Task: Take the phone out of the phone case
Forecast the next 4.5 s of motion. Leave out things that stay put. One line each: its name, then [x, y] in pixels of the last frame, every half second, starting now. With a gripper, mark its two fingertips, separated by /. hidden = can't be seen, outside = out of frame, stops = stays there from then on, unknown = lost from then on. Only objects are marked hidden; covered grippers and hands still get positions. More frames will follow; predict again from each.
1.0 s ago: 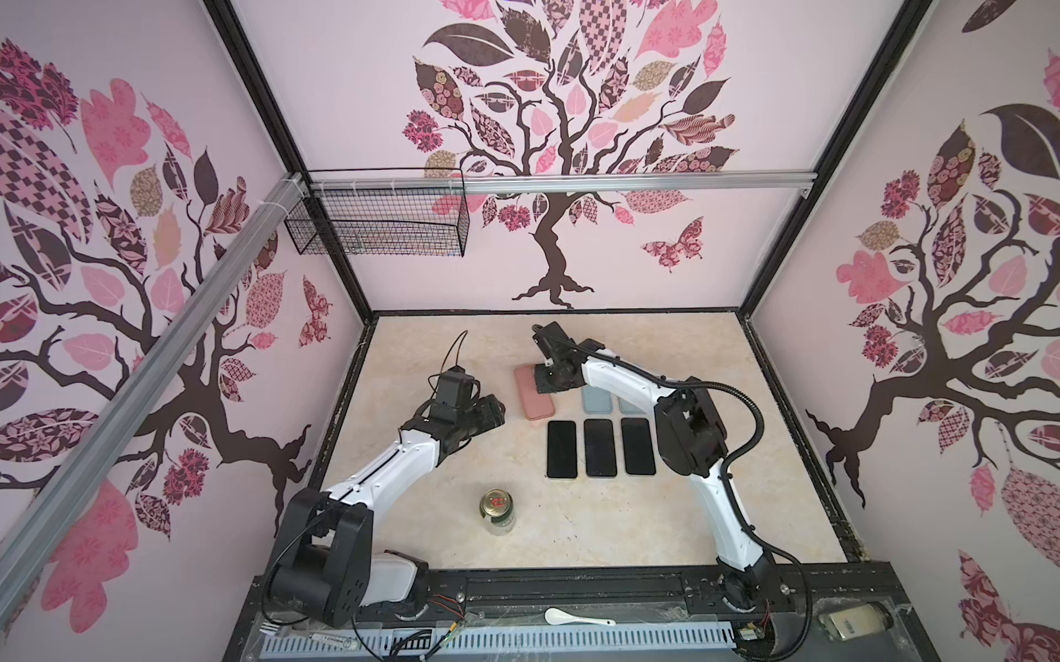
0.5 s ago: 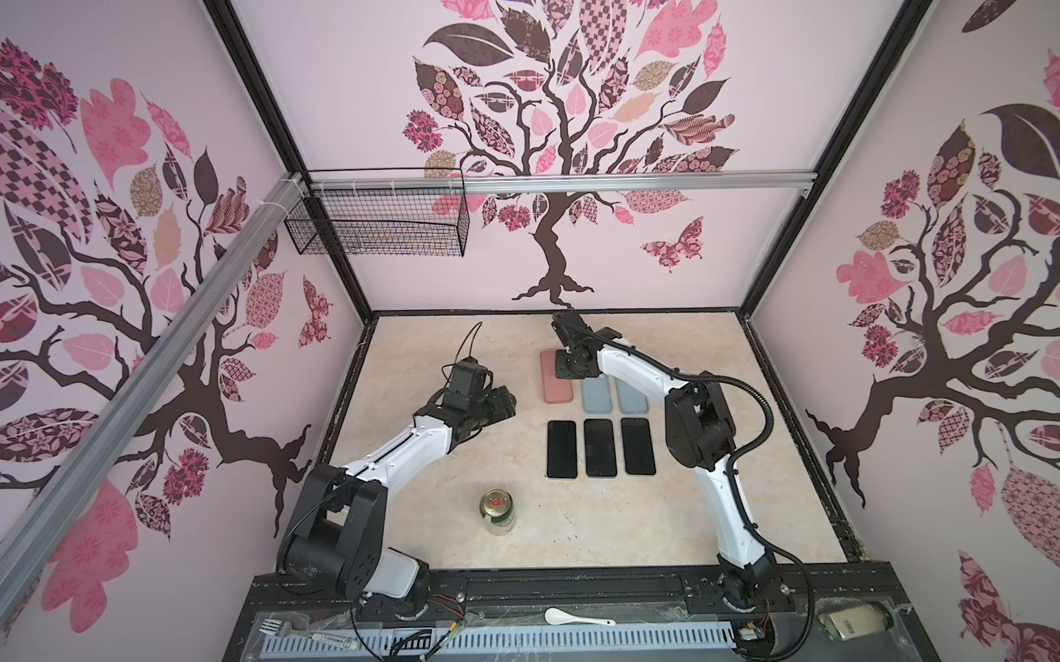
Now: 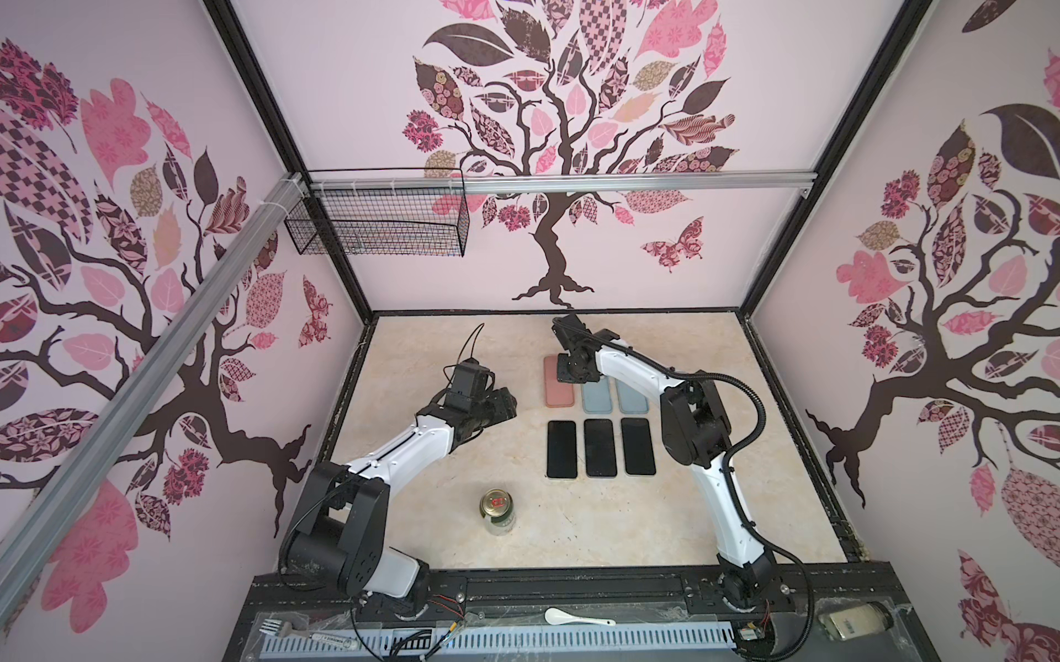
robot's left gripper: [492, 410]/[516, 401] [491, 411]/[515, 402] [491, 412]/[515, 403] [482, 393]/[512, 386] [452, 406]/[491, 398] [396, 411]/[440, 400] [395, 416]/[438, 407] [406, 409]/[447, 406] [404, 400]/[444, 396] [404, 400]/[443, 395]
robot's right gripper: [570, 371]/[570, 371] [570, 375]/[571, 375] [568, 379]/[572, 379] [566, 377]/[580, 377] [599, 397]/[637, 395] [647, 399]/[689, 399] [677, 399]/[720, 402] [678, 396]/[719, 399] stops

